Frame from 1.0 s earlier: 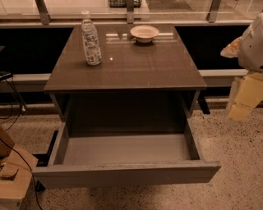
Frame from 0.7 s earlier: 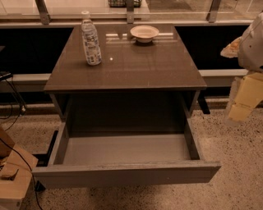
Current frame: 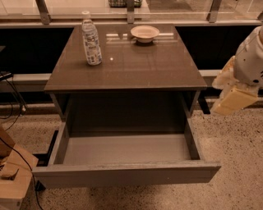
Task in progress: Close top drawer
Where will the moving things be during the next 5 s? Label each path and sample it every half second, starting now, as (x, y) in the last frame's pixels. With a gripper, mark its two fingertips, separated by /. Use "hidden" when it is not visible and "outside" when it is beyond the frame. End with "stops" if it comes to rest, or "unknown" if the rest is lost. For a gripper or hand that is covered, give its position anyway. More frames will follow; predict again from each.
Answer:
grey top drawer: (127, 140) (127, 140) (127, 140) (127, 140) (127, 140) (127, 140) (127, 140) (126, 136) (126, 133) (126, 131) (126, 126)
yellow two-finger gripper: (212, 85)/(212, 112) (212, 94)/(214, 99) (207, 113)/(208, 118) (200, 131)/(202, 136) (195, 139)/(196, 144) (190, 153)/(191, 158) (187, 172)/(188, 177) (177, 174)/(179, 179) (176, 175)/(178, 180) (169, 165)/(170, 169) (168, 161)/(169, 165)

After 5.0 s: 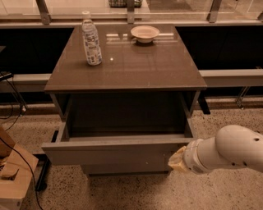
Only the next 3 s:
grey top drawer: (126, 126) (126, 123) (125, 117) (125, 114) (125, 111) (125, 108) (125, 106)
yellow two-finger gripper: (168, 161)/(169, 165) (163, 146)/(163, 150) (159, 139)/(159, 142) (152, 135)/(151, 139) (151, 130)/(150, 134) (149, 125)/(147, 131) (147, 119)/(143, 134)

